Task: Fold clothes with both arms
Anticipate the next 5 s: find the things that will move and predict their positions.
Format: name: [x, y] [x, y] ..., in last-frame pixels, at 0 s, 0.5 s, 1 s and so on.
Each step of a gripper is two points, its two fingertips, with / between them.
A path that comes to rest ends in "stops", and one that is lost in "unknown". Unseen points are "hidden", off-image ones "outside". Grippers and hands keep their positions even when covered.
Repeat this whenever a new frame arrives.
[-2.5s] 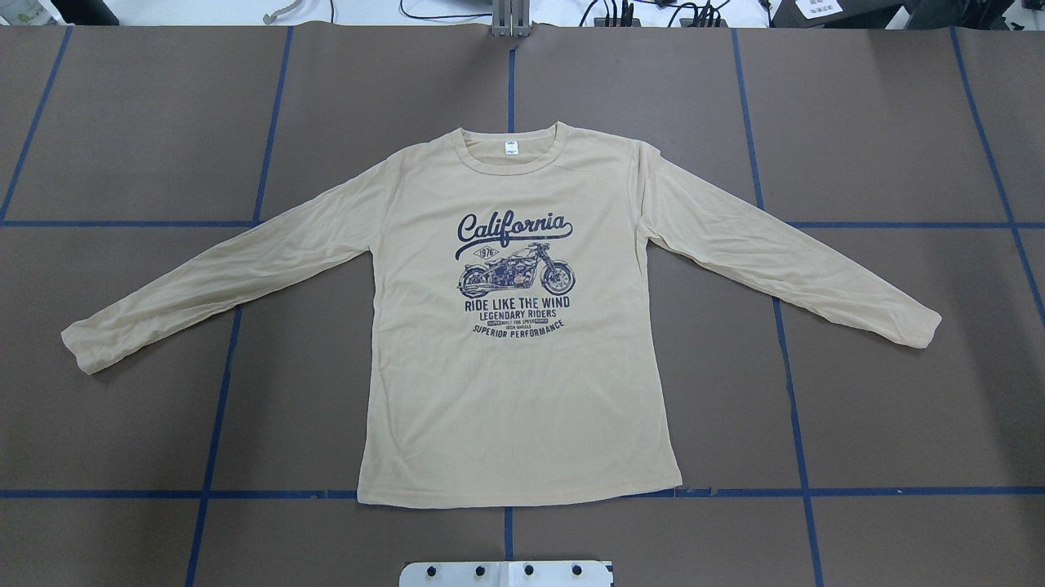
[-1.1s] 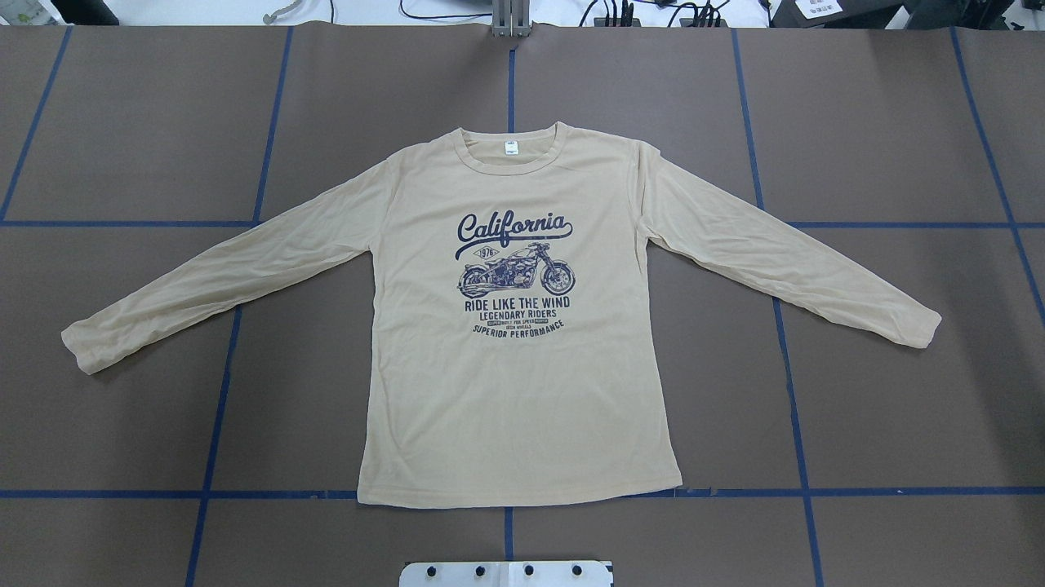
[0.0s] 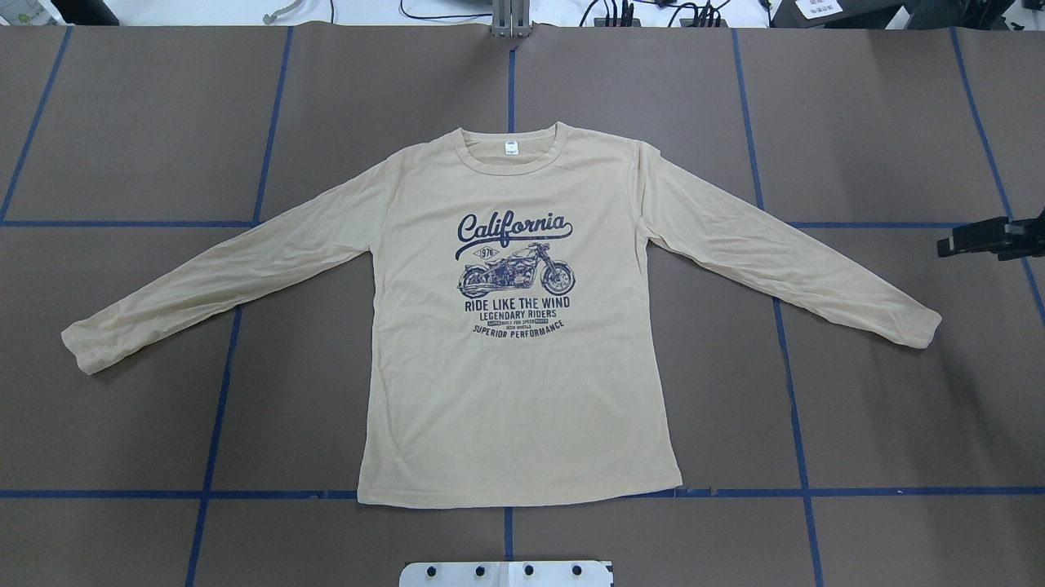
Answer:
cream long-sleeved shirt: [511, 305] [511, 305] [511, 305] [511, 305] [511, 305] [511, 305] [508, 305] [498, 307] [490, 309] stops
robot's right gripper: [942, 249]/[998, 252] [916, 290]/[969, 290] [919, 309]/[964, 309] [912, 319]/[953, 317] [913, 320]/[937, 319] [919, 316]/[920, 316] [882, 274]/[883, 274] [752, 174]/[754, 174] [588, 116]/[589, 117] [424, 97]/[425, 98] [350, 122]/[365, 128]

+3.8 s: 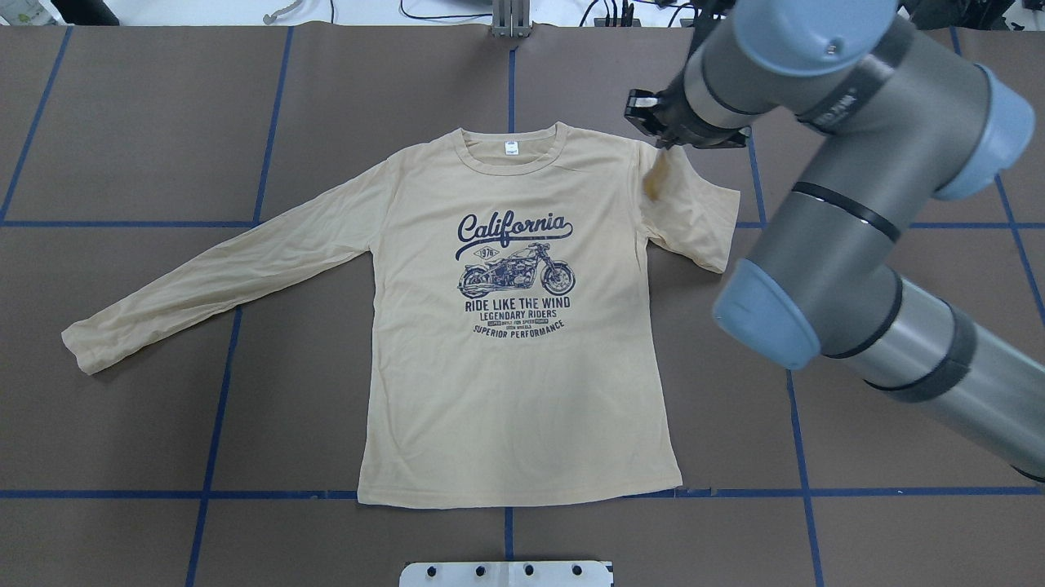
robot's left gripper: outside outside outside outside outside outside outside/[37, 271] [31, 289]/[80, 317] [63, 336]/[107, 365] [83, 357]/[113, 378] [84, 358]/[111, 378]
robot's right gripper: [653, 138]/[654, 138] [472, 94]/[474, 95] [375, 118]/[378, 119] [314, 114]/[356, 129] [350, 105]/[419, 127] [511, 114]/[583, 125] [706, 129]/[780, 126] [862, 152]/[934, 139] [908, 170]/[977, 156] stops

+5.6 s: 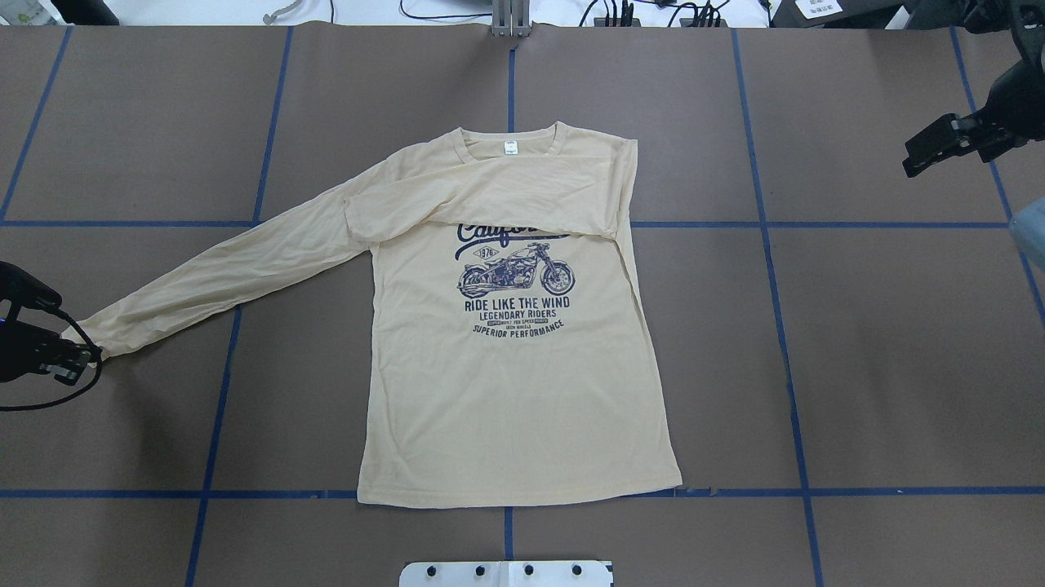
cream long-sleeved shirt: [483, 311] [486, 311] [494, 311] [501, 311] [505, 315] stops
robot's left gripper: [97, 353]/[97, 353] [124, 285]/[125, 286] [209, 176]/[209, 176] [322, 95]/[322, 95] [468, 105]/[468, 105] [604, 164]/[606, 164] [624, 171]/[667, 164] [550, 191]/[615, 193] [417, 245]/[477, 257] [320, 321]/[379, 336] [328, 426]/[388, 437]
robot's right gripper: [909, 170]/[979, 156] [909, 170]/[979, 156] [907, 167]/[977, 154] [906, 166]/[976, 152] [905, 164]/[975, 152] [904, 164]/[975, 152] [903, 164]/[974, 152] [861, 168]/[930, 161] [702, 244]/[767, 249] [618, 351]/[683, 360] [600, 391]/[666, 398]

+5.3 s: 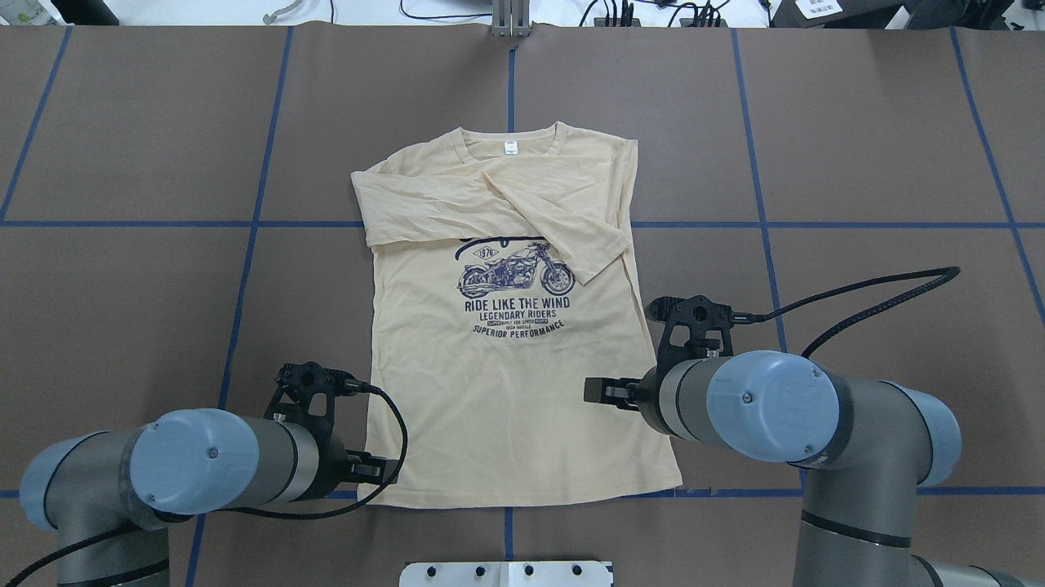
robot's left gripper: [337, 457]/[393, 467] [350, 480]/[388, 483] [353, 488]/[384, 490] [356, 496]/[382, 498] [365, 497]/[372, 497] [372, 496]/[373, 496] stops
robot's right gripper: [600, 392]/[665, 399] [601, 392]/[666, 399] [601, 392]/[666, 399] [601, 393]/[667, 400] [601, 393]/[666, 400] [609, 418]/[674, 426] [629, 456]/[688, 461] [647, 466]/[696, 469] [655, 474]/[689, 476] [657, 478]/[690, 480] [662, 478]/[674, 479]

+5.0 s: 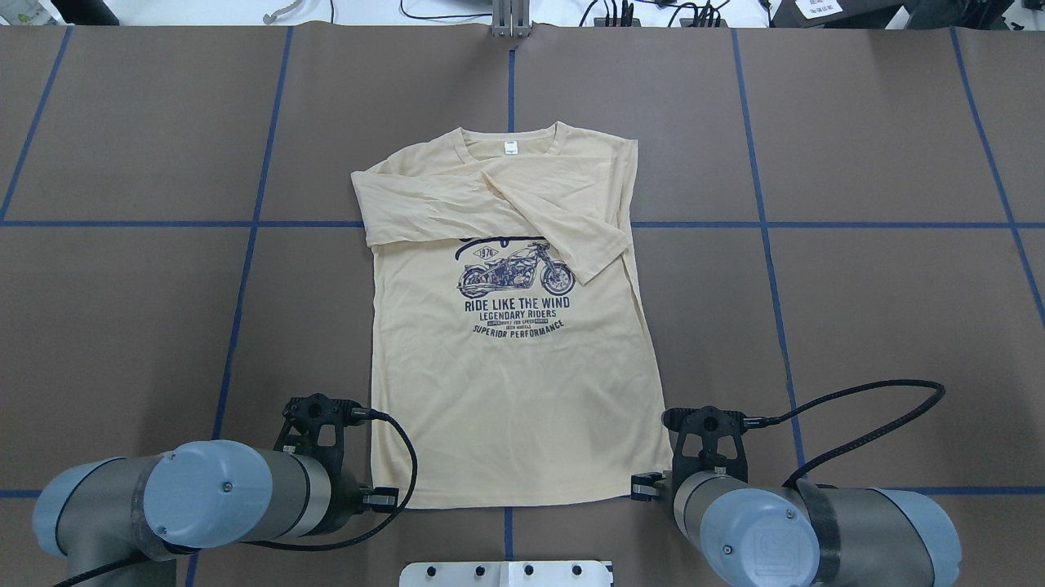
cream long-sleeved shirt: [511, 320] [511, 320] [511, 344] [510, 382] [509, 405] [508, 367] [508, 339] stops
robot's left gripper: [378, 497]/[379, 497] [380, 497]/[381, 497] [380, 512]/[382, 512] [366, 572]/[368, 572] [368, 474]/[369, 475] [361, 332]/[363, 332] [349, 282]/[350, 282] [362, 276]/[364, 276] [358, 282]/[360, 282] [344, 277]/[381, 281] [324, 320]/[382, 331]
robot's right gripper: [663, 478]/[672, 478] [665, 474]/[665, 474] [671, 459]/[671, 459] [688, 556]/[688, 556] [649, 453]/[649, 453] [650, 296]/[650, 296] [650, 249]/[650, 249] [638, 232]/[638, 232] [641, 232]/[641, 232] [636, 222]/[659, 228] [655, 205]/[712, 221]

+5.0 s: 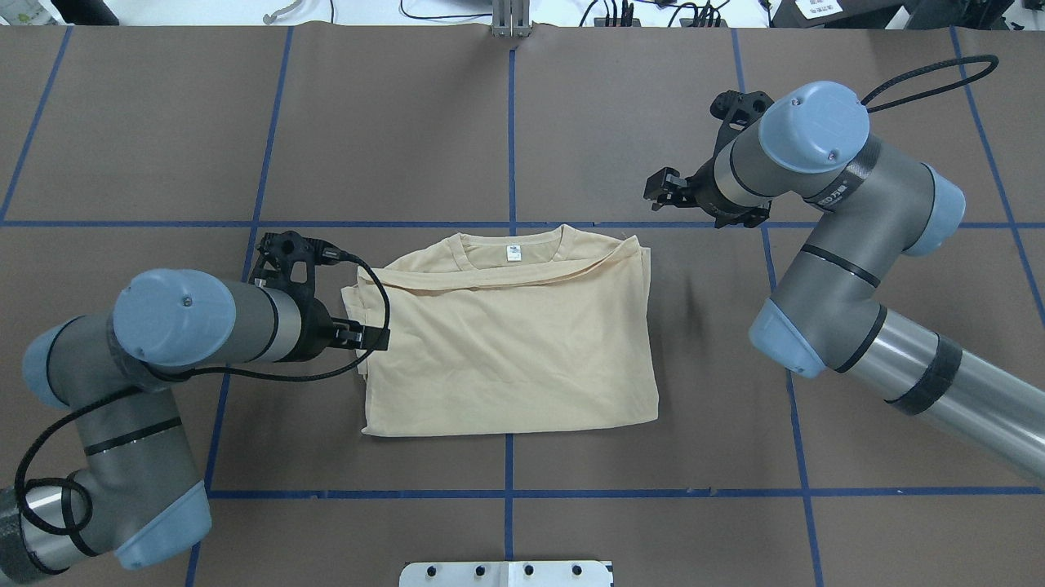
cream long-sleeved shirt: [508, 338] [508, 338] [508, 338] [508, 338] [508, 338] [502, 337] [491, 331] [469, 301] [440, 263] [424, 241] [424, 241]
robot's left gripper: [326, 328]/[384, 338] [351, 392]/[401, 401] [361, 403]/[391, 408] [363, 411]/[392, 417] [368, 421]/[391, 426] [374, 427]/[375, 427] [335, 372]/[336, 372] [346, 233]/[347, 233] [336, 137]/[337, 138] [325, 118]/[339, 125] [296, 133]/[340, 155]
robot's right gripper: [656, 205]/[713, 221] [661, 207]/[718, 222] [661, 207]/[719, 222] [660, 207]/[718, 222] [659, 206]/[716, 221] [658, 207]/[715, 222] [657, 209]/[714, 224] [655, 211]/[712, 226] [654, 211]/[712, 226] [647, 209]/[704, 224] [578, 200]/[634, 220]

